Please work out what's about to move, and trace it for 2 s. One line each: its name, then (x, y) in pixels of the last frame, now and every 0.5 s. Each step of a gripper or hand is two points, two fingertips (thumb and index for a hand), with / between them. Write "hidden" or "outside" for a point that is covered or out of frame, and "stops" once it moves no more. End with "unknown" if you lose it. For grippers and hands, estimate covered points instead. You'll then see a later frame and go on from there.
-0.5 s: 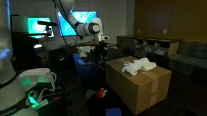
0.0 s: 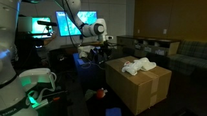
dark rectangular block: (105, 59) (111, 60) (116, 63) stops
human hand on the right: (53, 33)/(55, 34) (57, 36)/(59, 37) (55, 35)/(58, 36) (45, 29)/(48, 30) (35, 22)/(38, 23)
gripper: (109, 59)/(104, 59) (113, 62)/(109, 61) (119, 64)/(114, 64) (121, 62)/(114, 61) (118, 54)/(110, 53)

